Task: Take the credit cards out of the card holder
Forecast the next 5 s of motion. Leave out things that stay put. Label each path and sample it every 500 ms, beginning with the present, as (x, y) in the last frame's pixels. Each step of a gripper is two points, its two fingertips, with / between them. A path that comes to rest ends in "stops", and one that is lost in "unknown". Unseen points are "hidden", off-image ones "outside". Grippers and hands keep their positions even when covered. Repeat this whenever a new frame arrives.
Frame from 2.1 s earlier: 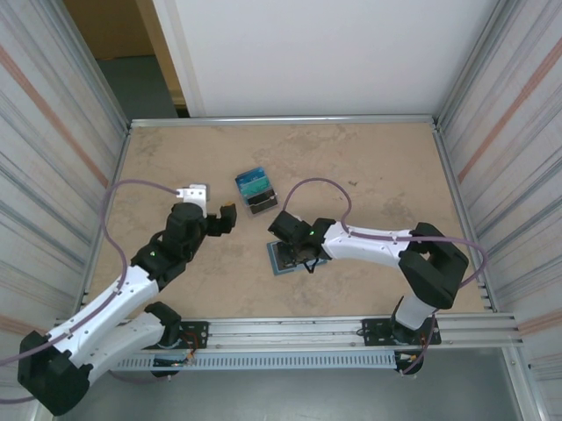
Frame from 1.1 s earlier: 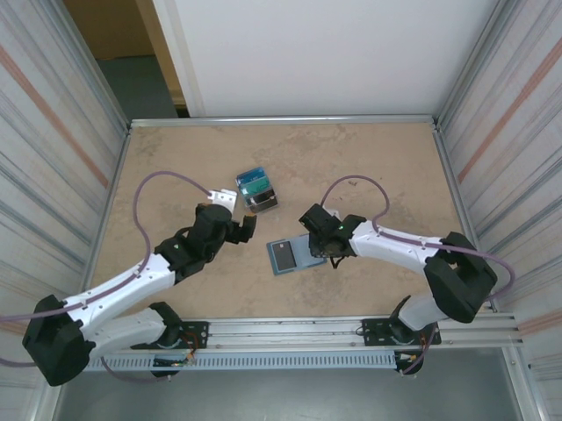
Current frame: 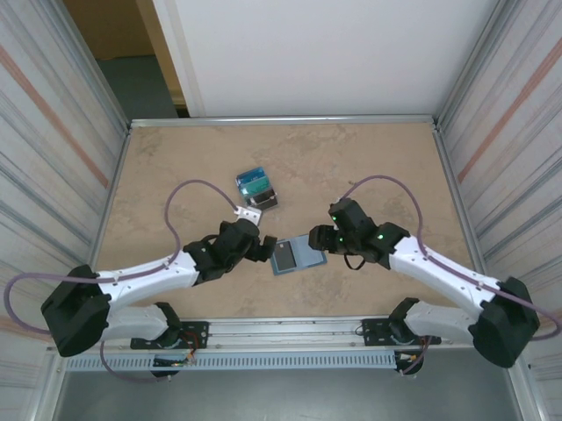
robot's left gripper: (241, 225)/(271, 235) (242, 242)/(269, 252) stops
robot's right gripper: (313, 239)/(330, 241) (295, 250)/(307, 251) (292, 252)/(299, 252) (292, 250)/(296, 251) (292, 251)/(295, 252) (291, 252)/(294, 252) (292, 252)/(293, 252) (289, 249)/(291, 250) (289, 250)/(290, 250) (295, 250)/(295, 250) (301, 250)/(301, 250)

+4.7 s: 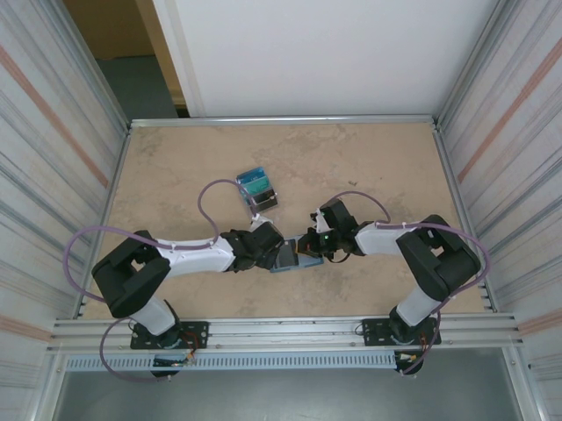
black credit card: (287, 253) (290, 251) (292, 250) (292, 250) (295, 248) (297, 247) (298, 246) (297, 246) (296, 246) (295, 246) (311, 241)
robot's left gripper: (242, 238)/(270, 249) (243, 233)/(271, 245) (253, 216)/(281, 229) (256, 223)/(282, 239) stops
robot's right gripper: (297, 250)/(298, 250) (301, 249)/(301, 249) (302, 247)/(302, 247) (302, 246)/(302, 247) (306, 243)/(306, 243) (304, 238)/(306, 239) (304, 237)/(309, 239) (304, 245)/(310, 248) (301, 247)/(305, 248) (302, 245)/(302, 245) (315, 240)/(315, 240)

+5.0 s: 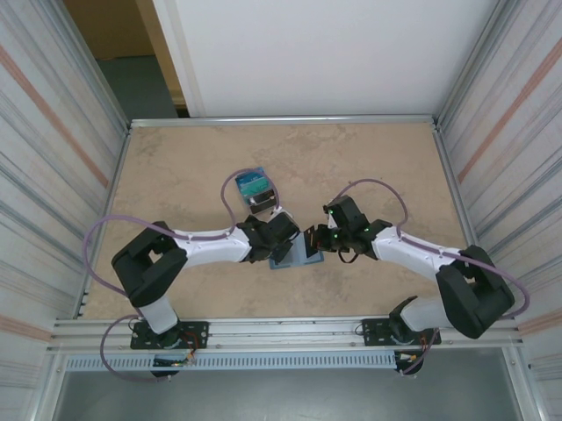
black credit card: (311, 241) (308, 233) (292, 242) (287, 241) (287, 229) (286, 217) (286, 206) (290, 204) (287, 208) (285, 215) (284, 222)
robot's left gripper: (257, 224)/(282, 240) (250, 209)/(278, 225) (271, 218)/(286, 238) (284, 242)/(286, 247) (287, 241)/(287, 242) (279, 221)/(279, 221) (277, 205)/(277, 206) (279, 205)/(280, 205) (274, 204)/(281, 213) (270, 197)/(280, 219) (278, 219)/(280, 225)
robot's right gripper: (314, 241)/(314, 241) (313, 233)/(313, 233) (294, 243)/(294, 243) (293, 250)/(293, 250) (298, 242)/(310, 228) (313, 218)/(334, 211) (302, 211)/(310, 205) (295, 211)/(296, 208) (295, 213)/(295, 213) (291, 226)/(291, 226) (287, 233)/(287, 233)

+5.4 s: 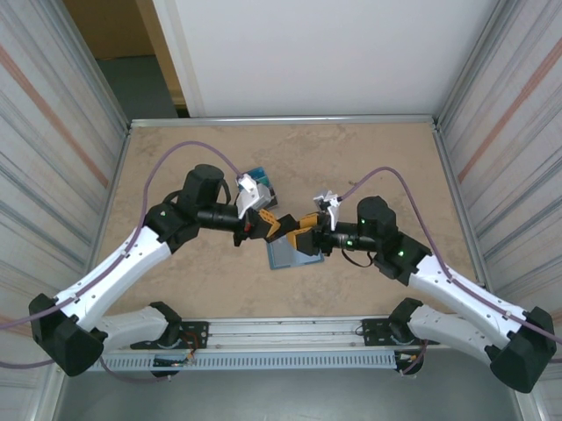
black credit card: (282, 228) (274, 214) (266, 199) (259, 188) (260, 188) (262, 193) (262, 197) stops
robot's left gripper: (279, 223)/(279, 224) (267, 205)/(268, 205) (266, 194)/(266, 194) (259, 183)/(259, 184) (262, 184)/(262, 184) (264, 189)/(264, 189) (262, 189)/(264, 193) (260, 183)/(266, 193) (235, 177)/(258, 197) (205, 195)/(235, 202) (196, 221)/(225, 219)
robot's right gripper: (288, 235)/(294, 225) (309, 221)/(333, 211) (319, 216)/(347, 213) (321, 211)/(351, 211) (321, 212)/(351, 213) (322, 211)/(353, 213) (322, 211)/(352, 213) (321, 212)/(351, 214) (320, 222)/(345, 222) (303, 233)/(321, 229) (288, 248)/(298, 244)

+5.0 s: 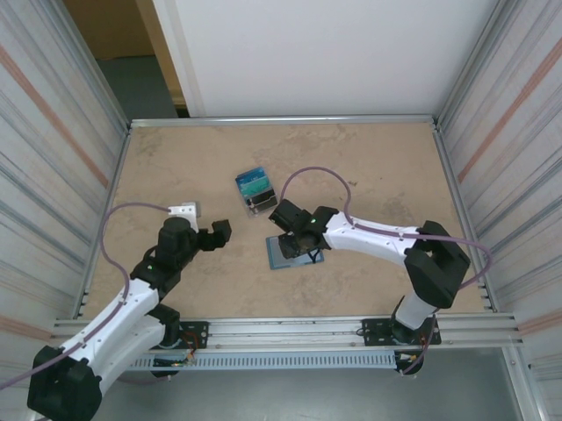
robot's left gripper: (196, 221)/(225, 219) (194, 223)/(222, 219) (195, 226)/(224, 222) (196, 226)/(224, 222) (197, 223)/(225, 220) (209, 218)/(238, 221) (233, 220)/(262, 234) (242, 223)/(270, 239) (250, 230)/(276, 246) stops
robot's right gripper: (288, 248)/(299, 244) (276, 259)/(289, 253) (273, 263)/(288, 255) (278, 261)/(288, 256) (282, 253)/(288, 250) (291, 245)/(298, 243) (311, 242)/(317, 242) (313, 236)/(319, 236) (297, 237)/(302, 237) (293, 244)/(295, 244) (292, 249)/(296, 249)

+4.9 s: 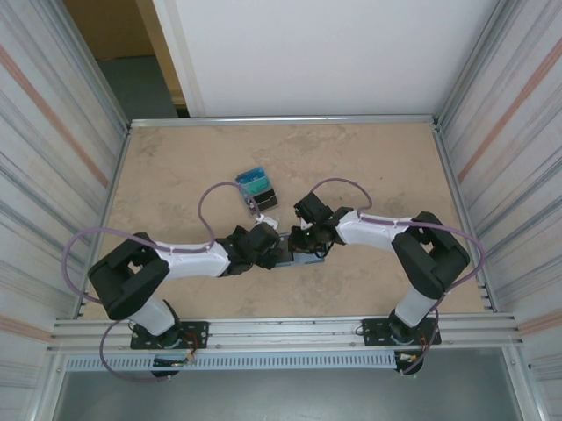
robot's left gripper: (249, 233)/(275, 247) (248, 233)/(275, 247) (248, 233)/(275, 247) (247, 232)/(274, 246) (247, 231)/(273, 246) (246, 231)/(273, 246) (248, 232)/(275, 247) (248, 232)/(275, 247) (249, 230)/(276, 245) (256, 227)/(281, 243) (259, 226)/(284, 243)

